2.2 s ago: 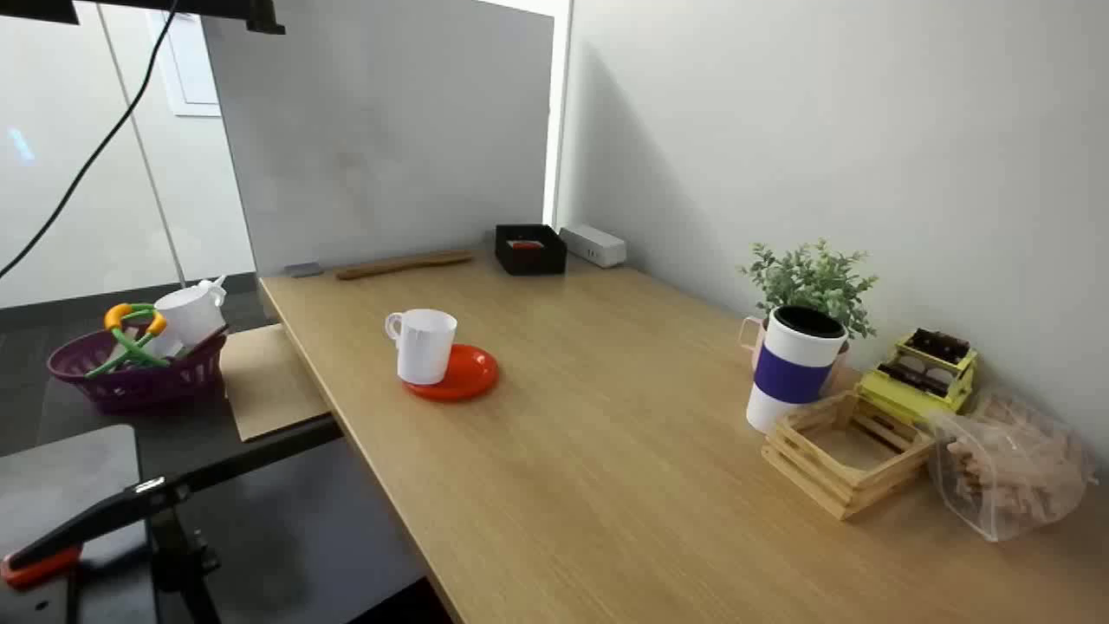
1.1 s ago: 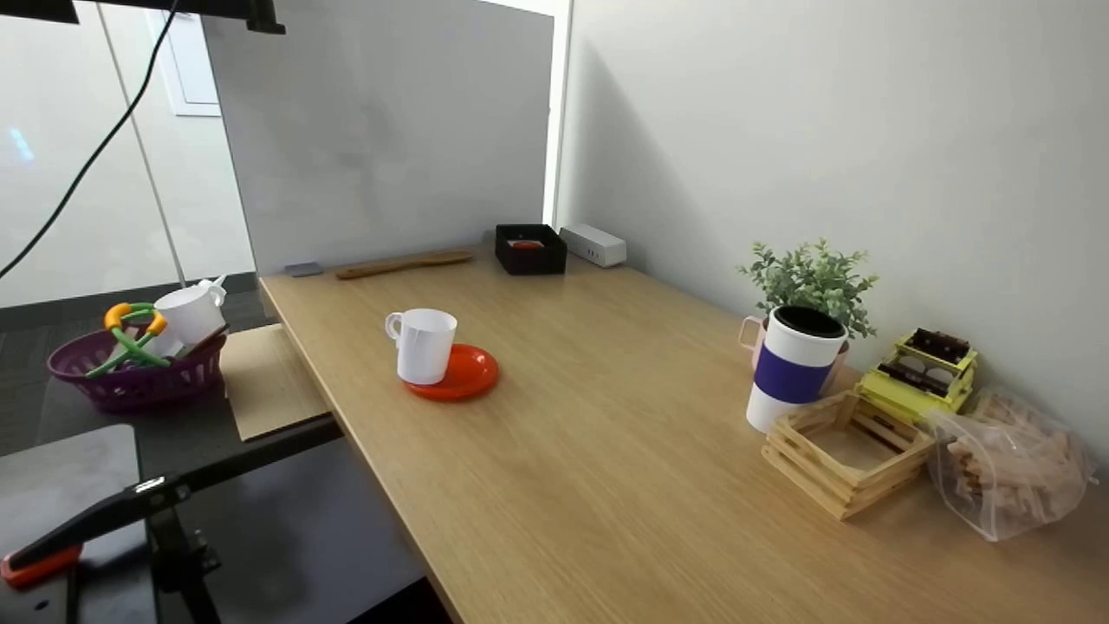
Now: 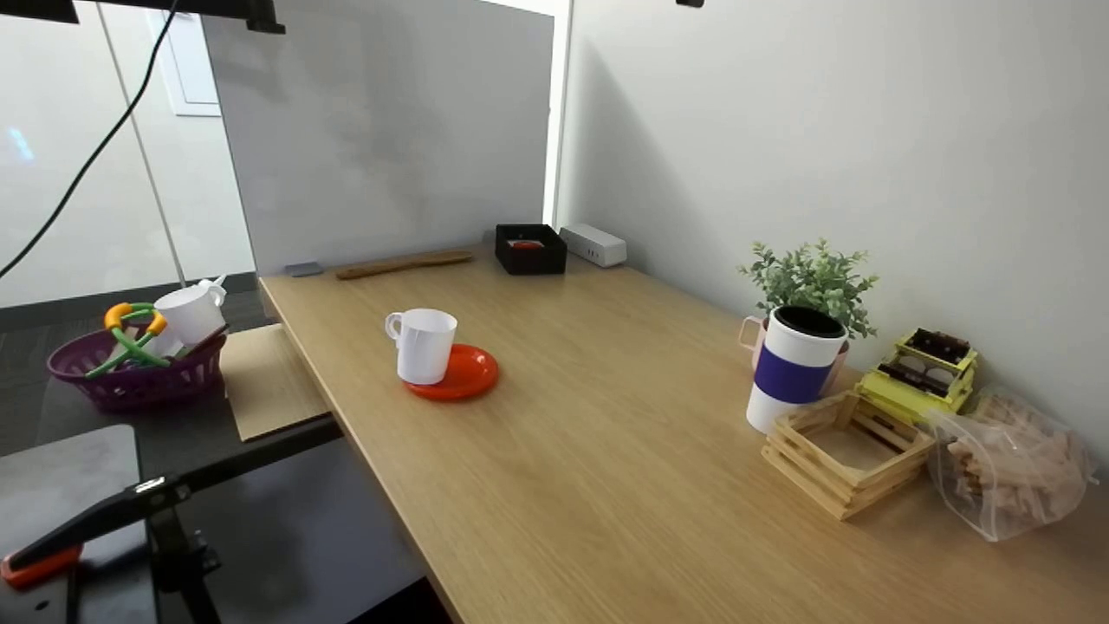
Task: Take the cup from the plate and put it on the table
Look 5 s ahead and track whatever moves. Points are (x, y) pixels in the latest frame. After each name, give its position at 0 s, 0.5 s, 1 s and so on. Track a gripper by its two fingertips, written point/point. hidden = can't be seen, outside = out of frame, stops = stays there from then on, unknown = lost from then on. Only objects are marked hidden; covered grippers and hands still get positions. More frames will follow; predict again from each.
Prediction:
gripper: (691, 4)/outside (685, 45)/(578, 30) (655, 81)/(566, 58) (619, 123)/(544, 90) (625, 139)/(550, 106) (624, 143)/(550, 110) (614, 163)/(545, 130) (582, 190)/(521, 155) (561, 217)/(506, 181) (546, 229)/(493, 191) (548, 234)/(495, 196)

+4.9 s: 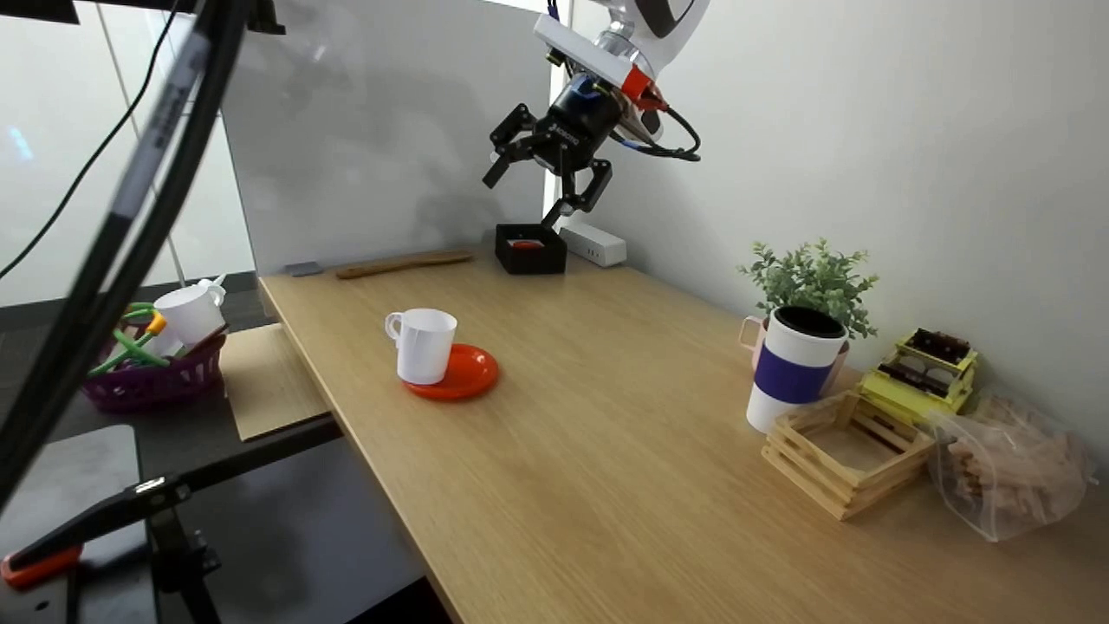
gripper: (543, 229)/(490, 190) (580, 267)/(529, 244) (581, 293)/(533, 279) (582, 292)/(534, 278) (572, 285)/(528, 271) (551, 286)/(512, 272) (523, 309)/(484, 292) (520, 309)/(481, 292) (495, 325)/(460, 307) (482, 317)/(454, 301) (464, 301)/(445, 285)

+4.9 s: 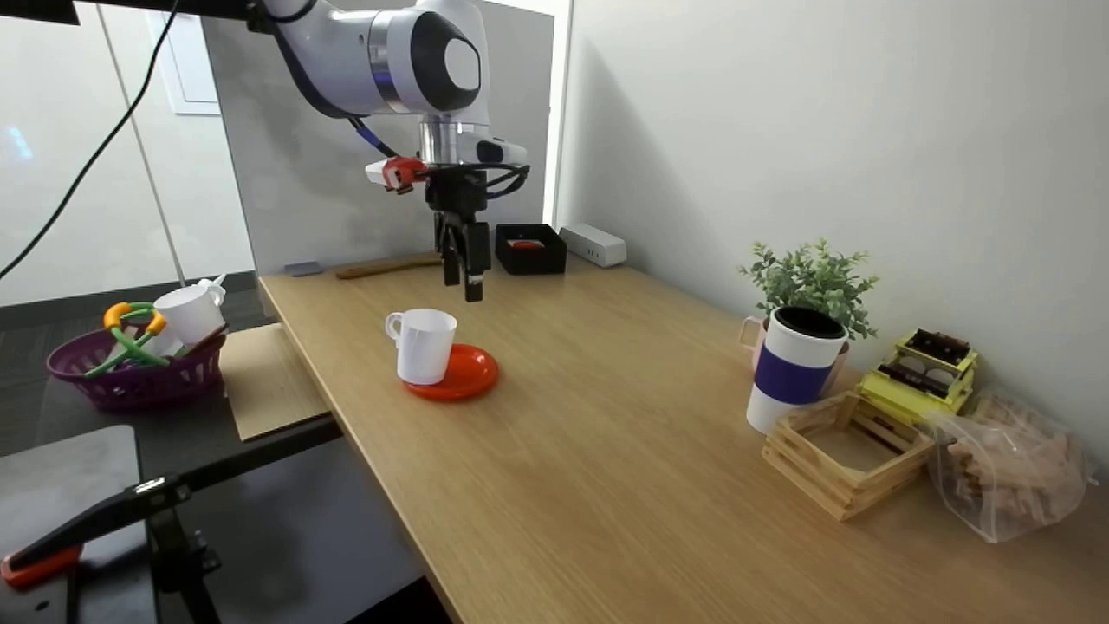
gripper: (474, 298)/(452, 284) (430, 325)/(422, 303) (409, 333)/(408, 306) (409, 322)/(408, 295) (429, 326)/(429, 297) (429, 338)/(426, 306) (427, 352)/(423, 319) (425, 358)/(424, 331) (424, 353)/(424, 344) (423, 348)/(423, 347) (411, 338)/(411, 337)

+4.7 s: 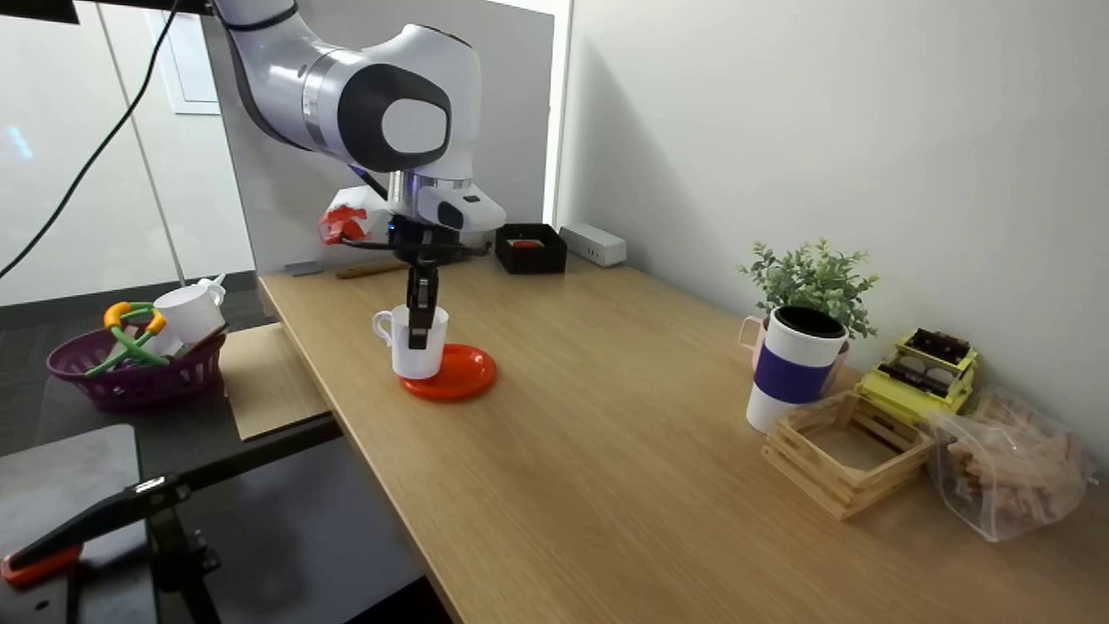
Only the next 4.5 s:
white mug: (414, 340) (415, 322) (417, 304) (421, 289) (468, 309) (479, 341) (484, 357) (486, 370) (480, 390) (480, 390)
gripper: (418, 345)/(418, 344) (407, 326)/(407, 326) (403, 299)/(403, 299) (415, 289)/(416, 288) (468, 313)/(468, 312) (477, 354)/(477, 353) (485, 367)/(485, 366) (473, 380)/(475, 375) (451, 384)/(468, 353) (414, 372)/(448, 324)

